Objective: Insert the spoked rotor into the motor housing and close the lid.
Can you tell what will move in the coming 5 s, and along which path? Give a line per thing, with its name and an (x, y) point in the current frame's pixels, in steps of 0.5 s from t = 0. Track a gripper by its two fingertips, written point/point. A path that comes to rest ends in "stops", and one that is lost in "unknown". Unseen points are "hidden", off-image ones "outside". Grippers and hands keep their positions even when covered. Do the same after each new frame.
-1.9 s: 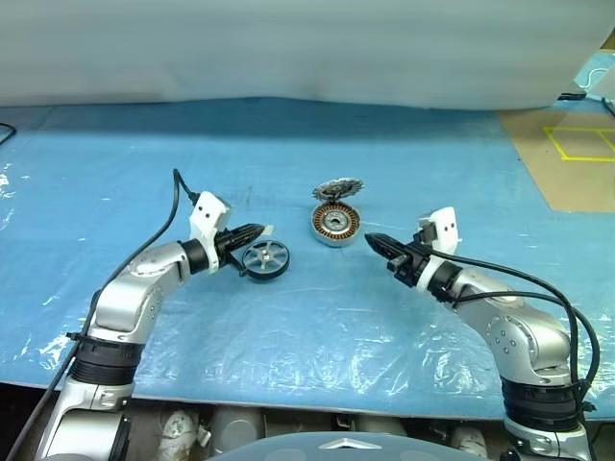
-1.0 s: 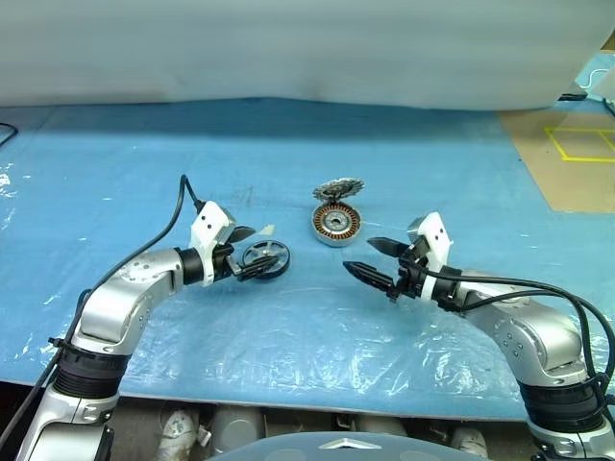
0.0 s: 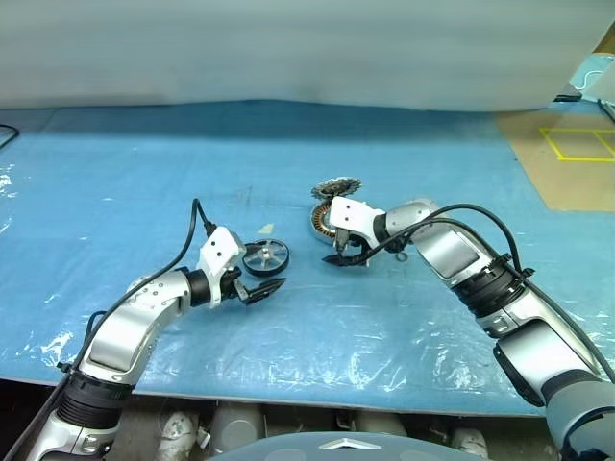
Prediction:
spoked rotor: (265, 257) (263, 258) (260, 259) (253, 263) (244, 269) (244, 269) (245, 269) stops
motor housing with copper coils: (334, 223) (327, 226) (319, 228) (303, 237) (289, 250) (289, 252) (290, 253) stops
round metal motor lid: (336, 188) (328, 191) (321, 194) (305, 202) (290, 214) stops
right gripper: (322, 259)/(341, 227) (317, 256)/(335, 223) (312, 252)/(328, 219) (298, 257)/(313, 223) (281, 271)/(299, 235) (300, 267)/(312, 228) (322, 256)/(340, 227) (343, 244)/(372, 230) (357, 242)/(392, 233) (369, 249)/(406, 240) (382, 256)/(411, 250)

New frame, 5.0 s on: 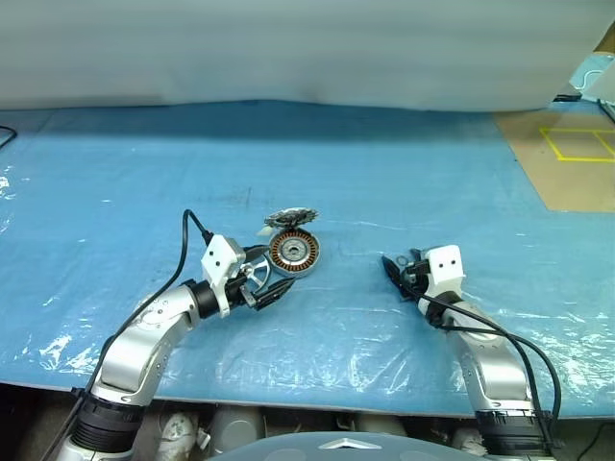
small metal ring: (403, 260) hidden (315, 251) (296, 244) (287, 250) stops
left gripper: (295, 279)/(269, 247) (290, 276)/(265, 244) (273, 270)/(245, 242) (270, 270)/(242, 242) (272, 269)/(243, 242) (273, 270)/(245, 243) (274, 271)/(246, 245) (274, 273)/(246, 246) (274, 274)/(246, 247) (274, 273)/(246, 246) (254, 277)/(231, 249)
right gripper: (382, 256)/(411, 250) (380, 268)/(389, 262) (312, 255)/(316, 244) (294, 245)/(299, 237) (282, 250)/(289, 240) (286, 244)/(296, 231) (288, 247)/(295, 239) (290, 248)/(294, 244) (285, 248)/(289, 244) (285, 247)/(289, 243) (313, 248)/(316, 245)

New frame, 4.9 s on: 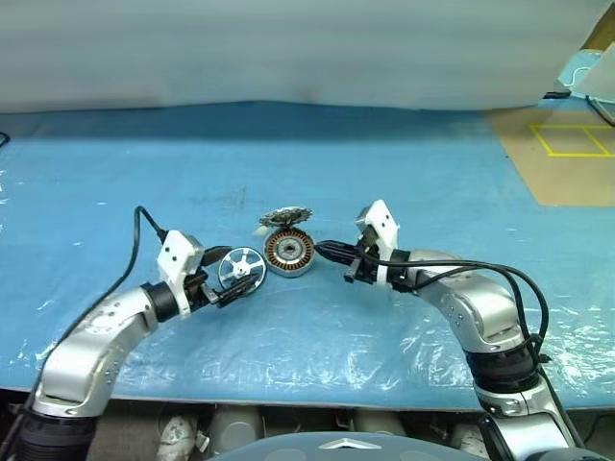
spoked rotor: (242, 271) (245, 271) (246, 269) (247, 267) (244, 274) (280, 266) (302, 249) (295, 244) stops
left gripper: (258, 276)/(233, 248) (240, 281)/(225, 254) (243, 282)/(237, 250) (245, 279)/(243, 252) (242, 282)/(242, 263) (280, 272)/(282, 257) (304, 255)/(306, 241) (297, 249)/(298, 234) (291, 257)/(291, 228) (292, 270)/(292, 247) (292, 264)/(291, 256)
right gripper: (314, 247)/(316, 244) (310, 252)/(313, 249) (320, 259)/(323, 256) (331, 264)/(334, 262) (342, 274)/(345, 271) (342, 279)/(345, 276) (341, 280)/(344, 277) (341, 279)/(344, 277) (342, 278)/(345, 275) (344, 280)/(347, 277) (348, 277)/(351, 274)

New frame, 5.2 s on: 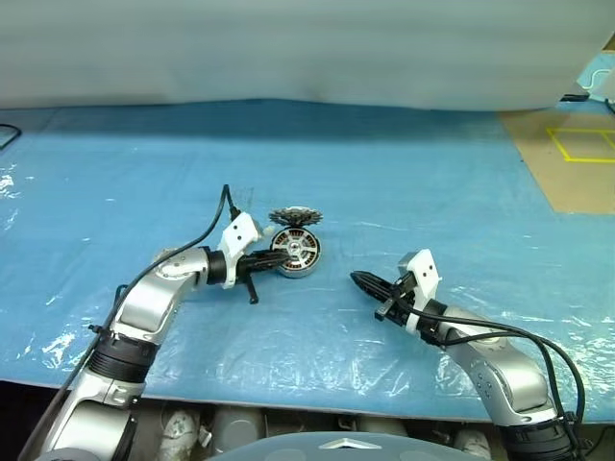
round metal motor lid: (295, 216) (294, 216) (292, 216) (293, 216) (292, 215) (291, 215) (291, 216) (290, 238) (290, 243) stops
left gripper: (290, 257)/(288, 253) (289, 245)/(287, 241) (294, 237)/(291, 234) (273, 254)/(270, 252) (270, 258)/(267, 255) (276, 264)/(273, 262) (271, 256)/(268, 255) (265, 257)/(262, 255) stops
right gripper: (350, 275)/(353, 272) (349, 276)/(352, 273) (358, 261)/(361, 259) (358, 218)/(361, 216) (330, 194)/(333, 191) (300, 198)/(302, 195) (266, 201)/(268, 198) (279, 244)/(281, 240) (275, 262)/(277, 258) (274, 254)/(282, 245) (280, 237)/(301, 215)

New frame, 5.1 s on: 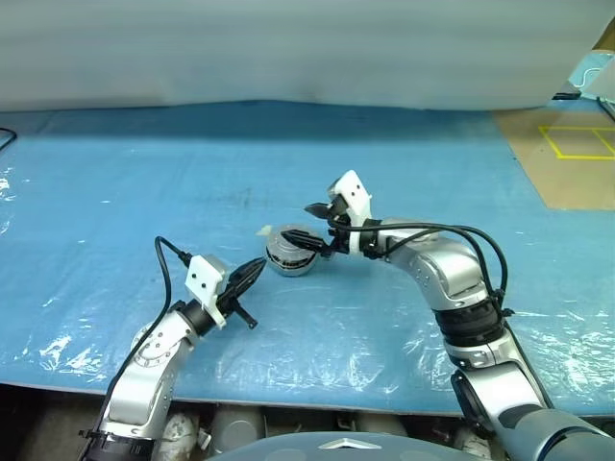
round metal motor lid: (292, 243) (292, 245) (290, 246) (288, 247) (284, 248) stops
left gripper: (266, 259)/(263, 257) (264, 263)/(261, 260) (273, 238)/(270, 236) (272, 238)/(269, 236) (263, 246)/(260, 244) (253, 263)/(250, 261) (256, 244)/(253, 244) (260, 225)/(257, 228) (266, 234)/(263, 238) (264, 239)/(261, 242) (261, 243)/(258, 246)
right gripper: (282, 233)/(305, 208) (272, 253)/(294, 221) (276, 252)/(292, 226) (273, 253)/(289, 227) (270, 255)/(286, 228) (268, 255)/(284, 229) stops

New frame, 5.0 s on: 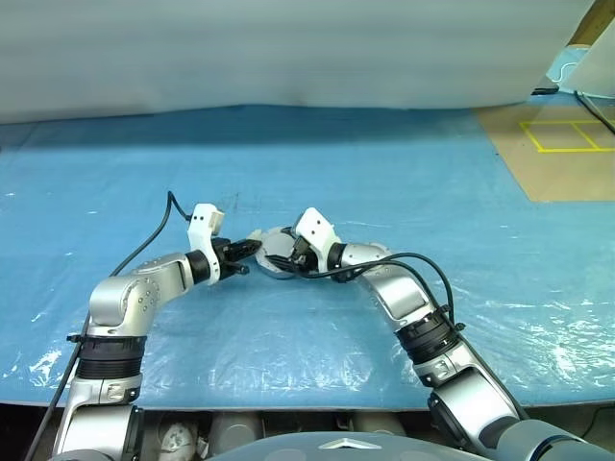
motor housing with copper coils: (281, 255) (282, 255) (292, 256) (296, 256) (296, 256) (294, 255) (295, 255) (297, 255) (298, 252) (297, 248) (304, 233)
round metal motor lid: (281, 250) (282, 250) (292, 251) (296, 251) (296, 251) (294, 249) (295, 249) (297, 248) (298, 246) (297, 241) (304, 227)
left gripper: (261, 243)/(258, 246) (264, 243)/(261, 246) (273, 248)/(270, 251) (277, 248)/(273, 251) (278, 248)/(274, 251) (275, 249)/(272, 252) (275, 253)/(271, 256) (281, 257)/(269, 256) (284, 259)/(262, 253) (271, 256)/(255, 254) (239, 241)/(236, 244)
right gripper: (265, 256)/(282, 230) (266, 257)/(282, 230) (296, 247)/(319, 221) (309, 247)/(322, 241) (302, 251)/(313, 262) (306, 251)/(315, 263) (311, 255)/(315, 263) (312, 256)/(317, 264) (313, 252)/(318, 262) (315, 248)/(319, 258) (321, 235)/(324, 246)

